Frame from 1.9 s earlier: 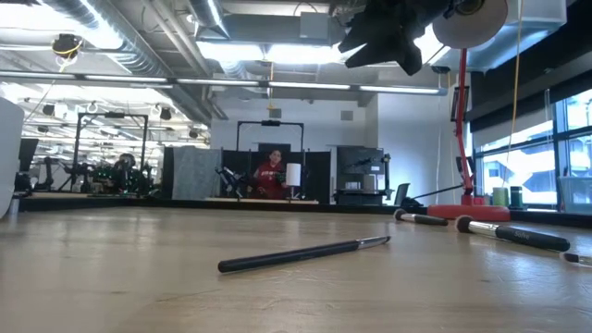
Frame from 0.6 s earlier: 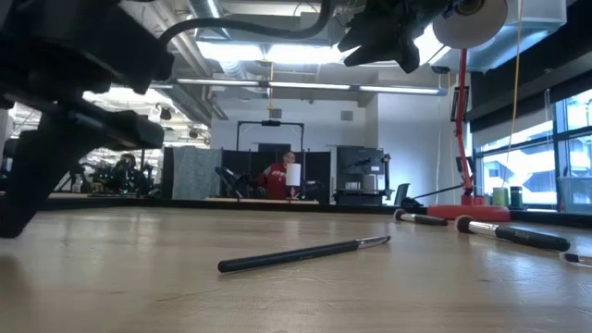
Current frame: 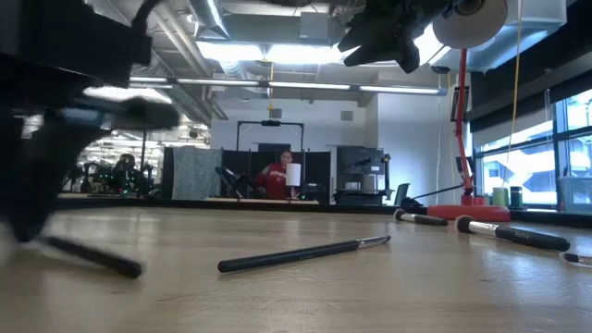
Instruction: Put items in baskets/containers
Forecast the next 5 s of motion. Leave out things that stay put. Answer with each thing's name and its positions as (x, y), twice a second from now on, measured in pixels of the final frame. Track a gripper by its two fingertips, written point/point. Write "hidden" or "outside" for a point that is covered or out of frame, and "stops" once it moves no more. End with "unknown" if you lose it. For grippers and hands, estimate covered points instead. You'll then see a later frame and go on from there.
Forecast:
robot's left gripper: (37, 235)/(32, 236) (162, 7)/(159, 9) outside outside outside outside outside outside outside outside outside
robot's right gripper: (338, 52)/(344, 65) (338, 52)/(344, 65) outside outside/(218, 5) outside outside (210, 31)/(211, 34) (201, 3)/(203, 6) (201, 25)/(203, 27) (196, 16)/(197, 19) (196, 16)/(197, 19)

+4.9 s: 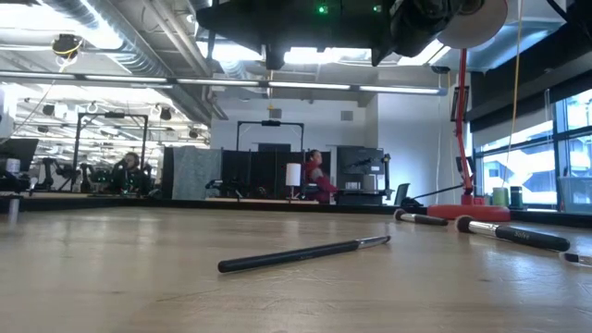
thin black makeup brush: (304, 253) (304, 253) (304, 253) (304, 253) (304, 253) (304, 253) (304, 253) (304, 253) (304, 253) (310, 253) (325, 253)
robot's left gripper: outside outside outside outside outside outside outside (165, 30)/(167, 18) (349, 127)/(364, 114) (400, 223)/(418, 222) (347, 251)/(351, 253)
robot's right gripper: (196, 16)/(197, 19) (199, 23)/(203, 29) (221, 42)/(234, 59) (221, 48)/(234, 65) (221, 50)/(234, 66) (222, 54)/(234, 70) (235, 40)/(241, 65) (331, 20)/(338, 39) (450, 109)/(456, 117) (479, 116)/(487, 120) (478, 116)/(485, 119)

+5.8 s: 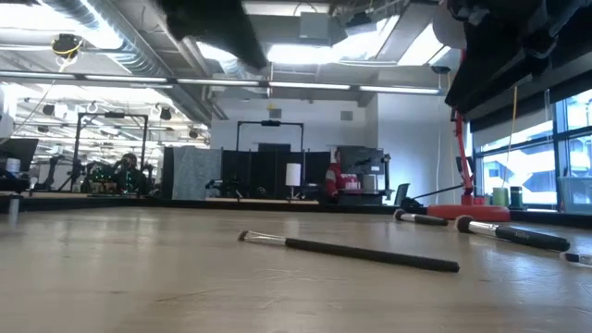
thin black makeup brush: (350, 252) (350, 252) (350, 250) (348, 250) (363, 247) (226, 154) hidden hidden hidden hidden hidden
robot's left gripper: (262, 64)/(263, 64) (245, 222)/(234, 226) (285, 181)/(275, 188) (291, 206)/(279, 212) (279, 238)/(272, 241) (183, 144)/(183, 144) outside outside (151, 35)/(151, 35) outside outside
robot's right gripper: (448, 106)/(459, 112) (435, 126)/(445, 134) (436, 128)/(443, 134) (435, 127)/(441, 133) (435, 128)/(441, 133) (436, 128)/(441, 133) (381, 109)/(391, 122) (360, 172)/(372, 182) (343, 164)/(356, 175) (337, 162)/(353, 172) (332, 156)/(353, 167)

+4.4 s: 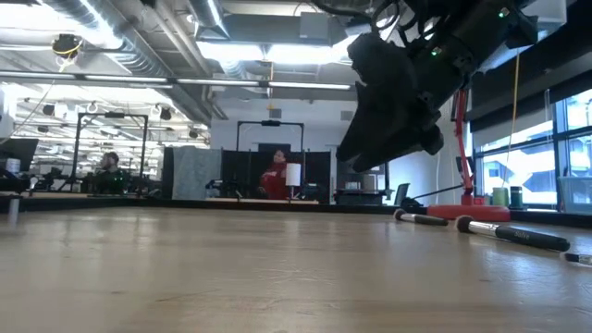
thick black makeup brush: (421, 218) (421, 218) (421, 218) (421, 218) (421, 218) (421, 218) (421, 218) (421, 218) (409, 211) (350, 175) (292, 138)
robot's left gripper: (153, 10)/(153, 10) outside outside outside outside outside (175, 30)/(172, 27) (245, 74)/(244, 70) (244, 76)/(244, 73) (230, 96)/(230, 92) outside
robot's right gripper: (338, 162)/(354, 172) (333, 158)/(353, 169) (328, 149)/(349, 162) (329, 151)/(350, 163) (326, 149)/(347, 161) (325, 117)/(344, 133) (387, 161)/(407, 165) (394, 199)/(413, 197) (396, 223)/(408, 222) (372, 216)/(373, 216) (284, 152)/(284, 152)

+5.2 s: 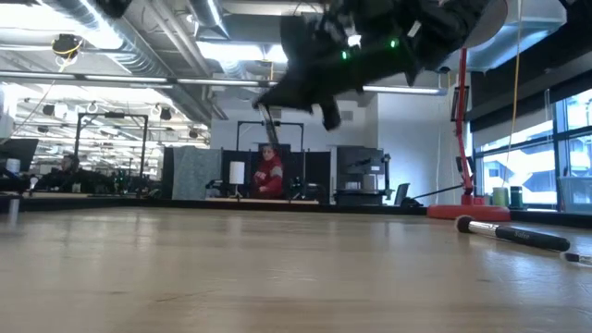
thick black makeup brush: (268, 124) (148, 57) hidden hidden hidden hidden hidden hidden hidden hidden hidden
thick black makeup brush: (512, 234) (512, 234) (512, 234) (512, 234) (512, 234) (512, 234) (512, 234) (512, 234) (513, 235) (508, 235) (395, 162)
robot's right gripper: (258, 106)/(259, 106) (186, 19)/(187, 19) outside outside outside outside (291, 78)/(305, 81) (389, 141)/(398, 136) (464, 205)/(479, 204) (448, 234)/(477, 238) (404, 217)/(406, 218)

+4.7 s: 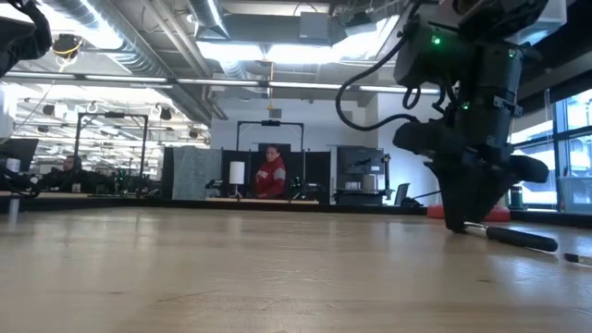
thick black makeup brush: (505, 235) (321, 114) (236, 58) hidden hidden hidden hidden hidden hidden hidden hidden
robot's right gripper: (453, 235)/(468, 237) (307, 117)/(307, 118) (179, 22)/(179, 23) outside outside outside (311, 97)/(324, 100) (497, 149)/(501, 141) outside outside outside

